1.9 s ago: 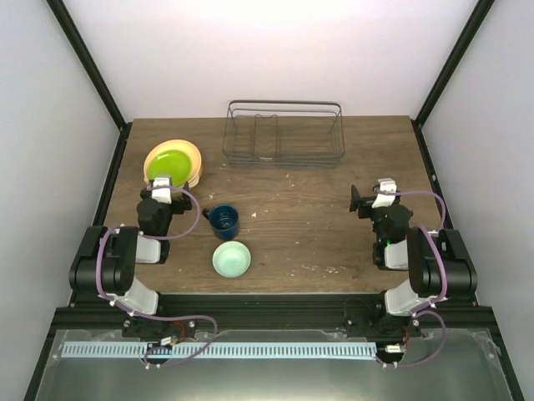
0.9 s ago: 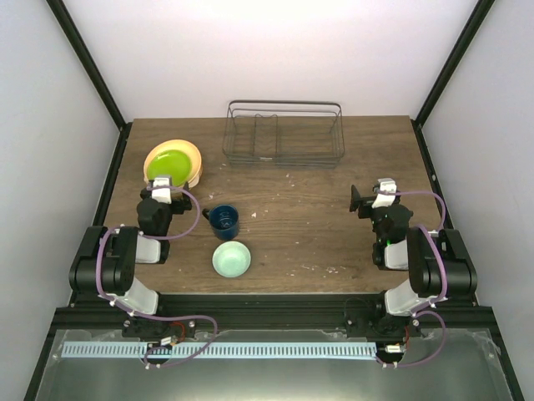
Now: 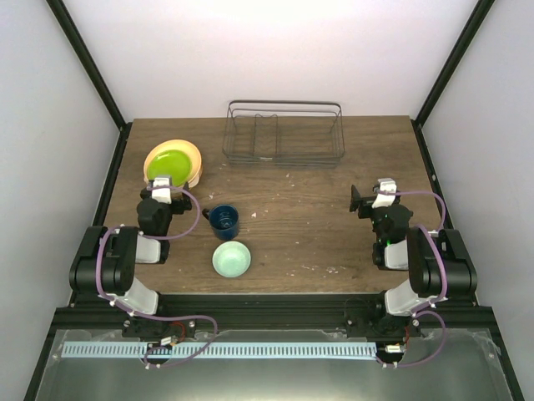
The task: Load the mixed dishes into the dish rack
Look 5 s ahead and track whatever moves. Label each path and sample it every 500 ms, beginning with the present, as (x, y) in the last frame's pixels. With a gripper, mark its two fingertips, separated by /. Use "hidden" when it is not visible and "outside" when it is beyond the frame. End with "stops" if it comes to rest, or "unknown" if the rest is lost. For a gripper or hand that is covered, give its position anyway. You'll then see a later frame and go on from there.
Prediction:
robot's left gripper: (158, 181)/(187, 182) (158, 181)/(187, 182) (141, 177)/(171, 173) (139, 114)/(174, 111) (192, 120)/(221, 120) (197, 119)/(225, 118) (204, 138)/(230, 139) (208, 144)/(234, 145) (213, 158)/(238, 158) (210, 166)/(236, 166) (212, 155)/(238, 155)
robot's right gripper: (353, 186)/(383, 183) (353, 186)/(383, 183) (353, 179)/(383, 177) (352, 146)/(384, 150) (348, 137)/(379, 144) (337, 137)/(366, 141) (335, 142)/(363, 145) (334, 149)/(362, 152) (334, 158)/(362, 159) (339, 161)/(368, 162) (338, 155)/(367, 157)

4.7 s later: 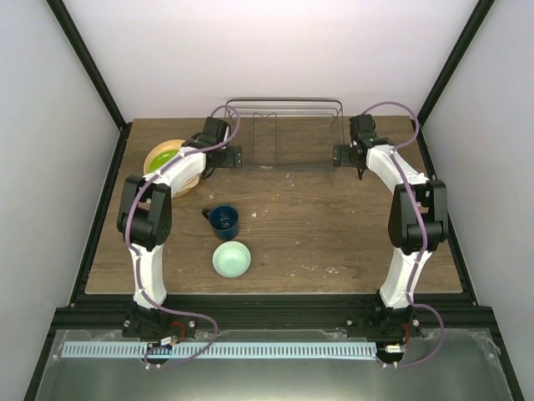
dark wire dish rack: (284, 136) (284, 136) (284, 136) (284, 136) (284, 136) (285, 136) (286, 137) (288, 138) (291, 143) (293, 151) (294, 153)
robot's left gripper: (211, 159)/(237, 159) (213, 152)/(239, 153) (213, 146)/(239, 146) (157, 123)/(183, 116) (176, 139)/(200, 135) (193, 135)/(217, 133) (197, 147)/(221, 145) (199, 150)/(223, 149) (200, 152)/(225, 152) (200, 164)/(226, 164) (200, 167)/(226, 167)
robot's right gripper: (338, 159)/(367, 161) (338, 152)/(367, 154) (334, 147)/(363, 149) (367, 118)/(395, 126) (363, 139)/(389, 146) (358, 142)/(383, 149) (346, 149)/(371, 154) (348, 158)/(374, 161) (355, 161)/(382, 164) (357, 177)/(385, 181) (357, 184)/(385, 189)

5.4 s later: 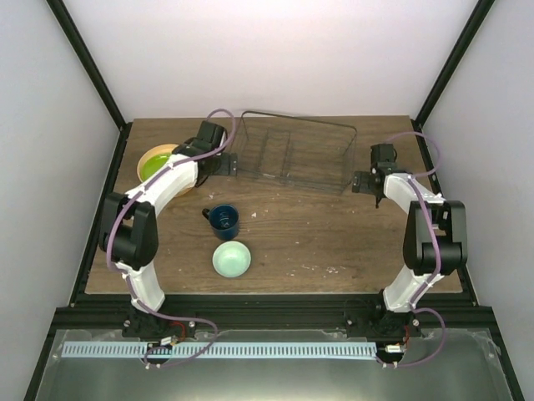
dark wire dish rack: (295, 154) (293, 154) (293, 154) (293, 154) (292, 159) (292, 169) stops
robot's left gripper: (204, 163)/(231, 165) (244, 124)/(271, 130) (254, 147)/(278, 153) (259, 159)/(283, 167) (256, 168)/(281, 174) (255, 184)/(281, 191) (254, 179)/(281, 186) (208, 161)/(239, 164) (174, 174)/(205, 174) (167, 185)/(197, 184) (169, 184)/(199, 183)
robot's right gripper: (360, 184)/(389, 189) (379, 180)/(409, 188) (380, 176)/(411, 184) (381, 174)/(412, 182) (380, 174)/(412, 182) (377, 173)/(409, 181) (376, 174)/(407, 182) (373, 159)/(402, 167) (360, 153)/(386, 159) (355, 143)/(380, 149) (349, 138)/(373, 143)

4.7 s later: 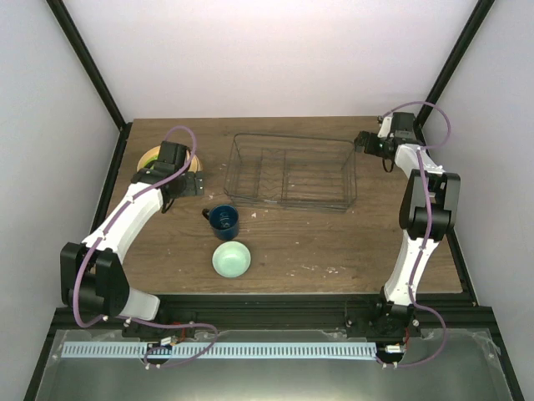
pale mint bowl: (231, 259) (231, 259) (231, 259) (231, 259) (231, 259) (232, 259) (240, 262) (253, 251) (264, 227) (276, 203) (283, 200)
robot's left gripper: (167, 184)/(198, 183) (171, 185)/(201, 184) (185, 198)/(215, 200) (206, 214)/(236, 222) (197, 249)/(228, 255) (209, 257)/(233, 260) (230, 258)/(231, 258) (243, 256)/(243, 256) (267, 195)/(267, 195) (276, 193)/(276, 193) (289, 204)/(289, 204)
robot's right gripper: (354, 142)/(378, 147) (346, 138)/(370, 142) (367, 148)/(397, 154) (347, 178)/(377, 182) (340, 189)/(366, 193) (336, 192)/(362, 194) (336, 193)/(362, 196) (316, 202)/(338, 202) (302, 211)/(313, 206) (306, 220)/(306, 206) (305, 219)/(302, 205)

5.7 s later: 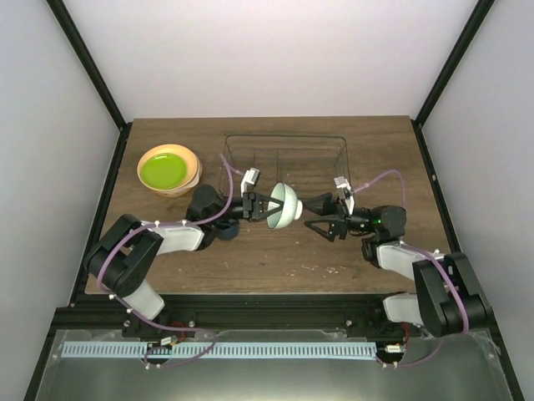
pale mint bowl: (285, 206) (285, 206) (289, 207) (290, 205) (288, 205) (288, 203) (288, 199) (288, 195) (289, 192) (294, 183) (303, 160)
robot's left gripper: (285, 205)/(285, 205) (286, 205)/(286, 205) (291, 208)/(290, 208) (291, 206)/(291, 205) (290, 207)/(290, 207) (290, 207)/(290, 207) (291, 202)/(291, 201) (291, 199)/(290, 199) (290, 199)/(289, 196) (281, 199)/(279, 195) (268, 189)/(267, 185)
robot's right gripper: (305, 222)/(302, 205) (304, 221)/(301, 204) (302, 217)/(298, 204) (300, 216)/(297, 207) (299, 214)/(296, 204) (299, 213)/(296, 203) (299, 207)/(296, 198) (298, 202)/(295, 196) (293, 196)/(291, 191) (307, 188)/(305, 181) (314, 158)/(317, 150)

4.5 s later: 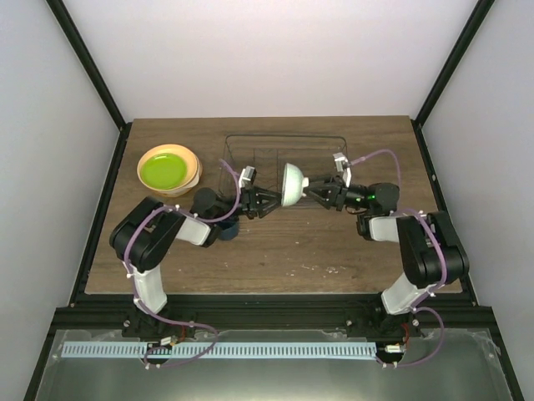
pale mint bowl: (294, 185) (302, 162) (310, 145) (313, 159) (318, 167) (321, 171) stops
robot's left gripper: (282, 200)/(281, 195) (268, 193)/(267, 188) (243, 165)/(255, 164) (210, 183)/(227, 183) (202, 192)/(220, 193) (202, 195)/(220, 196) (202, 197)/(220, 198) (204, 198)/(222, 201) (225, 214)/(241, 221) (228, 226)/(242, 233) (237, 234)/(238, 235)
robot's right gripper: (304, 189)/(303, 183) (313, 162)/(316, 154) (319, 147)/(328, 146) (313, 149)/(327, 150) (316, 163)/(331, 163) (317, 166)/(332, 165) (316, 164)/(335, 163) (318, 159)/(339, 157) (322, 174)/(344, 172) (324, 185)/(347, 184) (324, 185)/(347, 184)

